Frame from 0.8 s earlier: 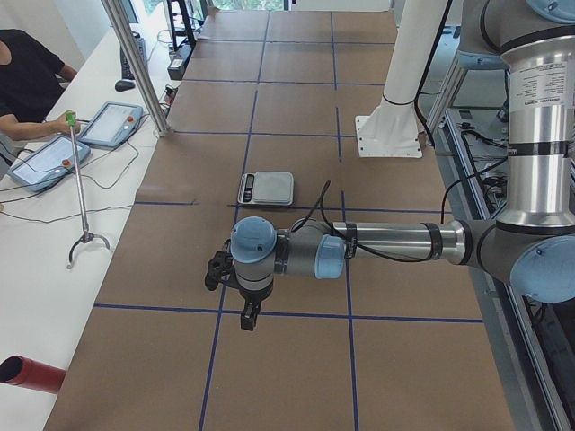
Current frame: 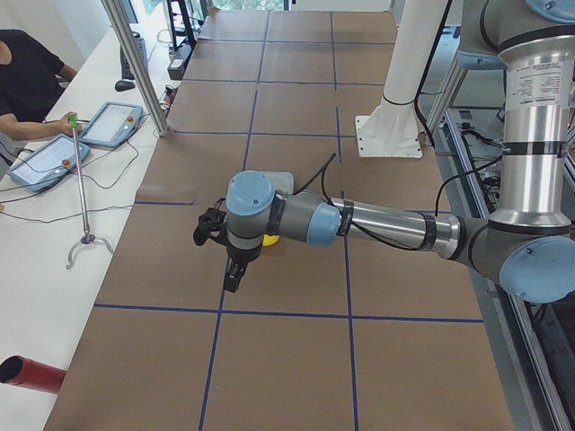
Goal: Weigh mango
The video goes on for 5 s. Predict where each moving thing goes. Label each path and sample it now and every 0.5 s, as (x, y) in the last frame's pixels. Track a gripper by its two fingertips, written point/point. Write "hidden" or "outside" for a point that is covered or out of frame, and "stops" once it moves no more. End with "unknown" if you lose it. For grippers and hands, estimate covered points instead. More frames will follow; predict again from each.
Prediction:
yellow mango: (261, 236) (261, 236) (261, 236) (261, 236) (262, 231) (264, 223) (266, 215) (267, 189) (268, 158) (270, 162) (270, 170)
robot gripper: (229, 291)/(234, 284) (237, 265)/(241, 257) (244, 239)/(247, 231) (250, 239)/(252, 231) (254, 237)/(256, 230) (257, 231)/(259, 223) (260, 224)/(263, 216) (263, 198)/(265, 191) (266, 168)/(267, 161) (269, 171)/(269, 164) (269, 180)/(269, 172)

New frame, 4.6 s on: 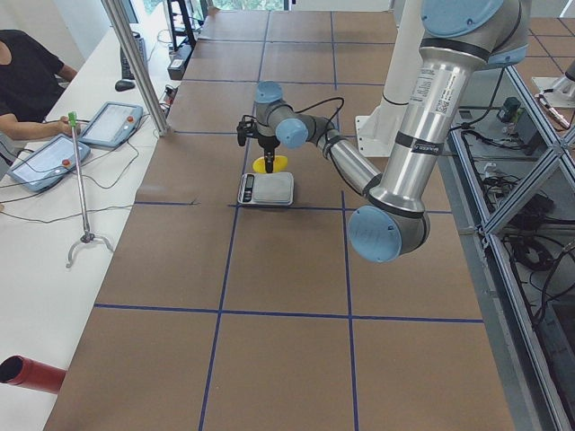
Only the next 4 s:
yellow mango: (270, 164) (269, 173) (268, 181) stops
robot gripper: (270, 173)/(270, 166) (268, 182)/(269, 175) (267, 191)/(268, 184) (263, 182)/(265, 176) (247, 185)/(246, 178) (223, 197)/(217, 190) (226, 282)/(229, 277) (236, 316)/(241, 310) (243, 329)/(248, 321)

